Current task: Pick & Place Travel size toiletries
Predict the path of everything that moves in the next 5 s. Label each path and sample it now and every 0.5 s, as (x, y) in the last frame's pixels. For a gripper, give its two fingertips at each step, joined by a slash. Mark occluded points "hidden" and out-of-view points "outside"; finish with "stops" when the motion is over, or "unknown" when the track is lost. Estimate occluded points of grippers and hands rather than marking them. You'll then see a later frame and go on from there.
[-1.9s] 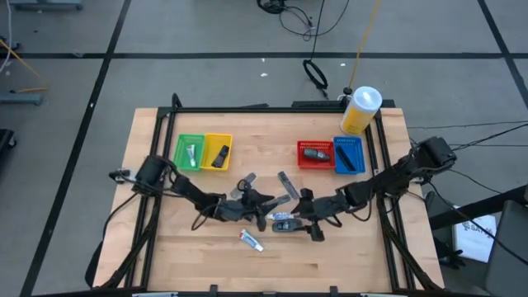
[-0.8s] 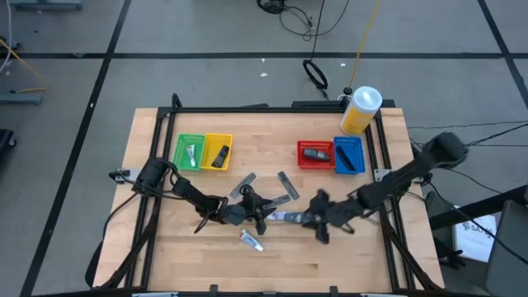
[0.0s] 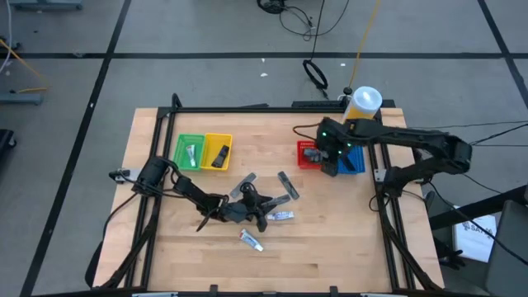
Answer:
robot's left gripper: (274, 199)/(277, 205) (274, 199)/(277, 205) (274, 199)/(277, 205) (274, 199)/(277, 205) (274, 199)/(277, 205) (274, 199)/(277, 205) (274, 199)/(277, 205) (274, 199)/(277, 205) (274, 198)/(277, 205) (274, 199)/(277, 206) (264, 207)/(265, 215)
robot's right gripper: (321, 163)/(323, 154) (315, 166)/(316, 156) (313, 165)/(315, 155) (313, 164)/(315, 152) (313, 161)/(314, 154) (312, 157)/(312, 156) (306, 167)/(307, 159) (309, 166)/(309, 165) (311, 166)/(312, 162) (288, 195)/(287, 183) (286, 225)/(282, 213)

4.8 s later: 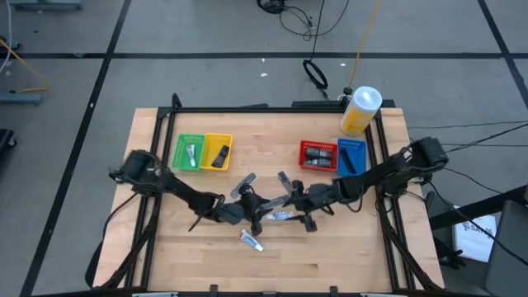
white toothpaste tube: (280, 216) (279, 217) (276, 215) (273, 210) (272, 209) (247, 206) hidden hidden hidden hidden (183, 155)
robot's left gripper: (272, 202)/(274, 209) (265, 215)/(266, 223) (273, 209)/(272, 223) (268, 202)/(268, 216) (267, 207)/(267, 211) (233, 194)/(234, 197) (182, 155)/(185, 156) (182, 151)/(186, 152) (183, 154)/(189, 156) (194, 148)/(205, 153) (257, 170)/(260, 176)
robot's right gripper: (284, 218)/(281, 207) (285, 223)/(283, 213) (279, 218)/(279, 217) (274, 211)/(274, 210) (273, 212)/(273, 210) (274, 217)/(273, 205) (274, 217)/(273, 205) (275, 218)/(274, 207) (275, 218)/(274, 207) (275, 218)/(274, 207) (282, 211)/(281, 199)

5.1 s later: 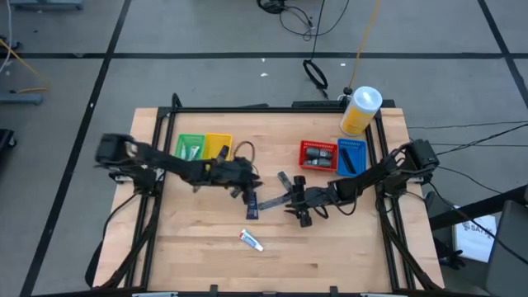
wrapped dark comb: (274, 202) (274, 202) (274, 202) (275, 202) (276, 204) (277, 206) (277, 207) (276, 206) (276, 209) (301, 198) hidden
robot's left gripper: (262, 177)/(264, 182) (275, 192)/(275, 192) (276, 195)/(276, 195) (276, 199)/(276, 199) (275, 199)/(275, 199) (276, 201)/(276, 201) (278, 203)/(278, 203) (278, 204)/(278, 204) (278, 204)/(278, 204) (270, 188)/(270, 188) (264, 184)/(265, 185)
robot's right gripper: (283, 210)/(281, 197) (282, 206)/(279, 192) (282, 201)/(280, 188) (282, 199)/(279, 186) (281, 199)/(279, 186) (280, 200)/(278, 186) (282, 204)/(280, 195) (280, 200)/(278, 192) (283, 202)/(282, 199) (289, 199)/(289, 199) (342, 171)/(342, 170)

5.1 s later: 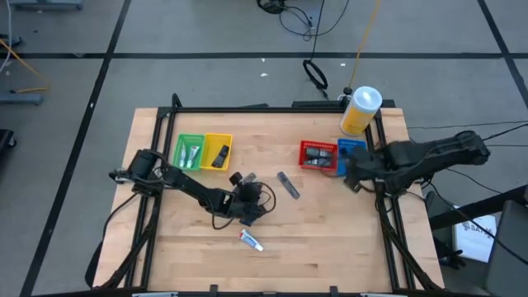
robot's left gripper: (263, 184)/(263, 185) (260, 181)/(261, 182) (260, 181)/(261, 182) (260, 181)/(261, 182) (260, 181)/(261, 182) (261, 181)/(262, 181) (255, 200)/(255, 201) (253, 245)/(252, 253) (259, 235)/(257, 250) (260, 240)/(260, 243) (230, 202)/(231, 203)
robot's right gripper: (356, 165)/(356, 164) (359, 159)/(359, 159) (352, 153)/(353, 152) (352, 157)/(358, 152) (327, 158)/(332, 151) (293, 198)/(294, 189) (287, 220)/(286, 211) stops

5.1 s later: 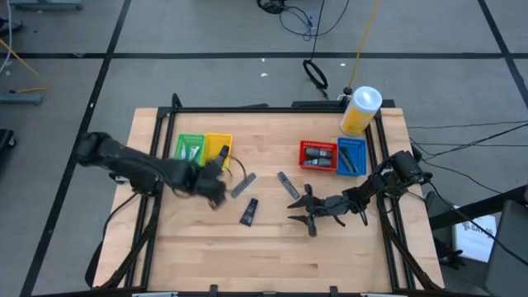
wrapped dark comb: (289, 186) (289, 186) (289, 186) (288, 187) (287, 194) (286, 201) (289, 208) (300, 215) stops
robot's left gripper: (215, 185)/(216, 186) (187, 152)/(188, 153) (188, 150)/(189, 151) (187, 148)/(195, 152) (223, 147)/(230, 153) (219, 152)/(223, 156) (264, 180)/(264, 182) (292, 207)/(292, 207) (301, 206)/(301, 206) (295, 211)/(295, 211) (294, 211)/(294, 211)
robot's right gripper: (287, 217)/(286, 208) (289, 215)/(289, 206) (289, 215)/(289, 206) (289, 215)/(289, 207) (279, 195)/(282, 188) (282, 191)/(285, 187) (294, 228)/(294, 224) (306, 233)/(304, 225) (308, 228)/(307, 216) (302, 222)/(302, 211) (301, 218)/(301, 209)

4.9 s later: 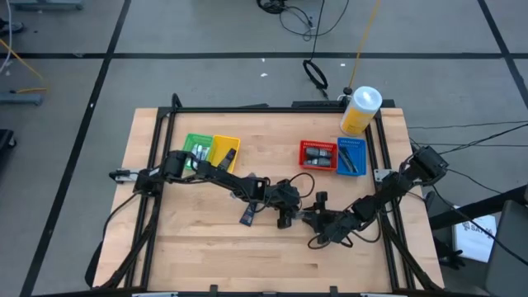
robot's left gripper: (294, 211)/(294, 211) (294, 211)/(294, 211) (294, 211)/(294, 211) (295, 211)/(295, 211) (296, 211)/(296, 211) (296, 211)/(296, 211) (296, 211)/(296, 212) (294, 209)/(294, 209) (290, 229)/(290, 230) (297, 213)/(297, 213) (294, 201)/(294, 202)
robot's right gripper: (301, 219)/(301, 210) (300, 216)/(301, 207) (299, 223)/(299, 213) (304, 217)/(302, 205) (303, 212)/(301, 201) (301, 208)/(301, 198) (301, 217)/(299, 206) (307, 224)/(304, 213) (306, 213)/(305, 206) (303, 219)/(302, 213) (300, 225)/(299, 219)

